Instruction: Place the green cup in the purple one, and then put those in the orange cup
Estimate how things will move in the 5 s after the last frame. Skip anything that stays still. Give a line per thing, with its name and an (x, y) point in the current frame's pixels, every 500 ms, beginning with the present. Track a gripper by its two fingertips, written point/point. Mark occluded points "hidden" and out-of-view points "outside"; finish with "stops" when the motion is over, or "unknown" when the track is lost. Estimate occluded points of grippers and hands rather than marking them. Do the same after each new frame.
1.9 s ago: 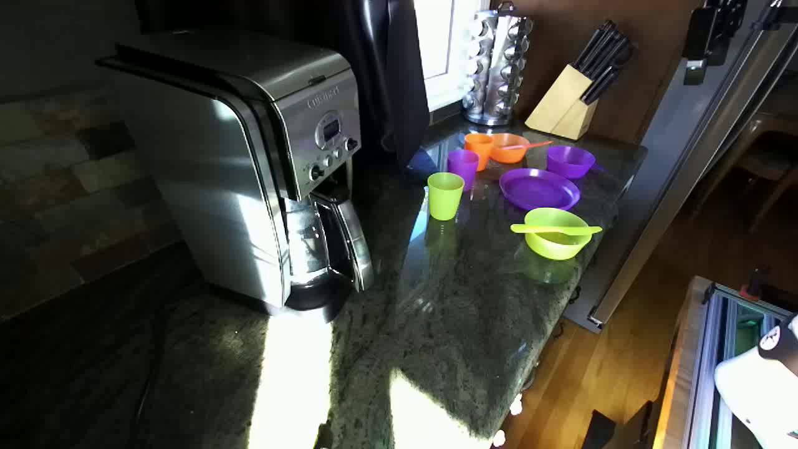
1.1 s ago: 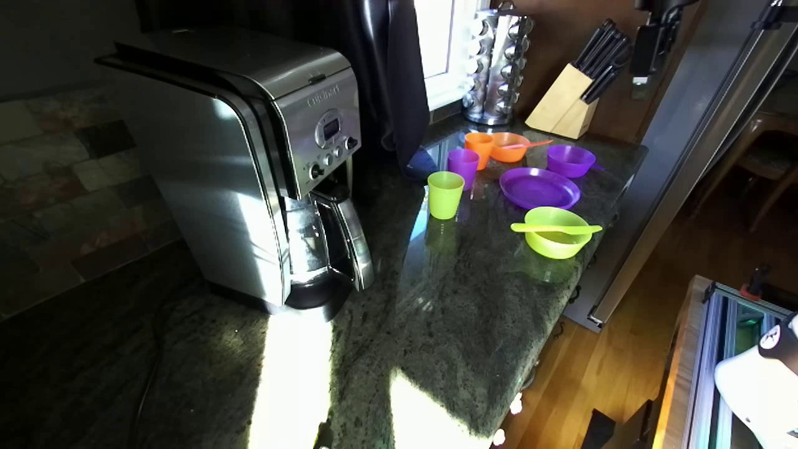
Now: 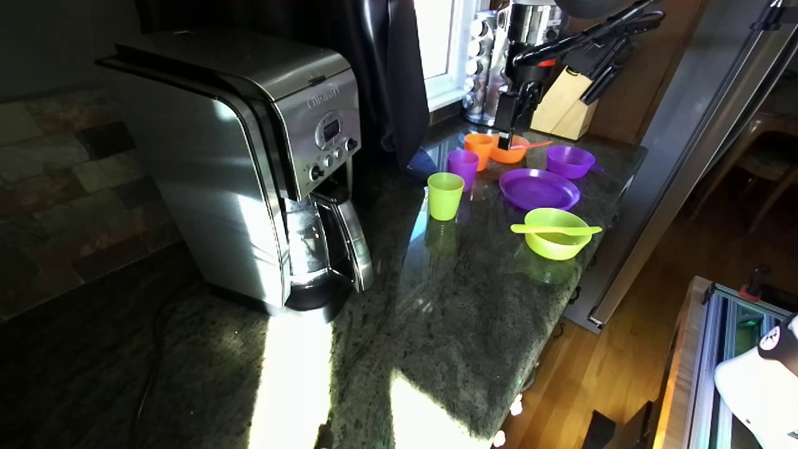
green cup: (445, 196) (445, 196) (445, 196) (445, 196) (446, 197) (453, 181) (459, 165) (465, 149) (471, 133) (469, 144) (466, 155)
gripper: (523, 129)/(505, 148) (507, 148)/(482, 161) (477, 165)/(449, 173) (465, 179)/(450, 184) (460, 181)/(459, 182) (467, 167)/(466, 167) (494, 106)/(492, 106) (499, 110)/(498, 110) (489, 121)/(488, 121) (484, 126)/(483, 126) (482, 136)/(481, 136)

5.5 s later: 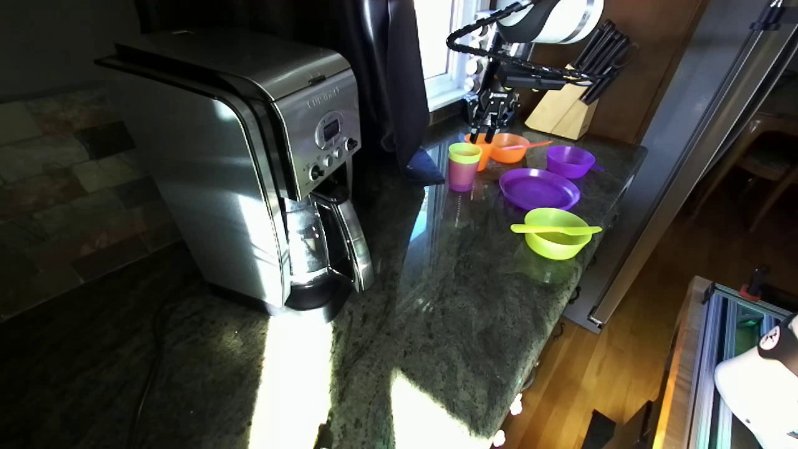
green cup: (464, 165) (464, 165) (465, 165) (466, 163) (469, 133) (486, 104) (489, 114) (488, 114) (485, 118) (473, 142) (458, 155)
purple cup: (461, 171) (461, 171) (463, 172) (465, 169) (468, 141) (485, 112) (487, 121) (485, 120) (484, 125) (472, 150) (457, 162)
orange cup: (478, 152) (478, 152) (478, 152) (478, 152) (478, 152) (478, 152) (478, 152) (478, 152) (478, 152) (470, 159) (457, 169)
gripper: (487, 142)/(474, 143) (497, 146)/(467, 148) (490, 162)/(473, 163) (480, 160)/(478, 160) (483, 131)/(481, 131) (503, 101)/(500, 101) (505, 113)/(502, 112) (503, 113)/(500, 113) (501, 119)/(498, 118) (490, 142)/(488, 142) (472, 153)/(469, 153)

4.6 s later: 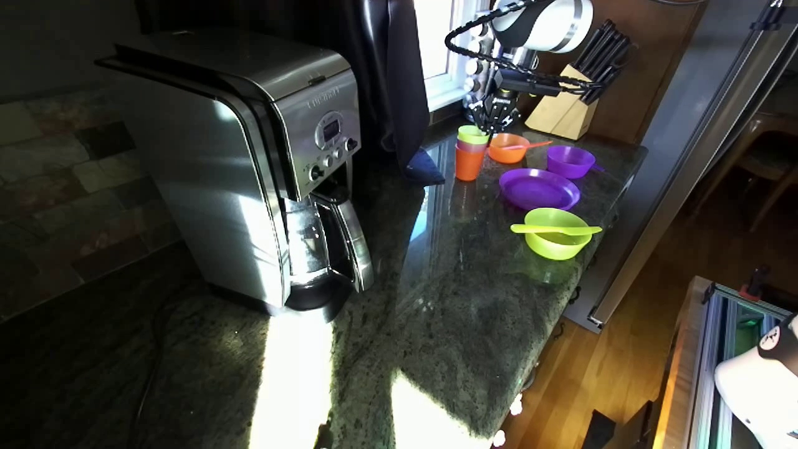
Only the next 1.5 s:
green cup: (470, 147) (456, 156) stops
purple cup: (470, 155) (455, 163) stops
orange cup: (469, 161) (455, 171) stops
gripper: (486, 146)/(484, 146) (472, 153)/(465, 153) (477, 140)/(452, 141) (495, 107)/(464, 112)

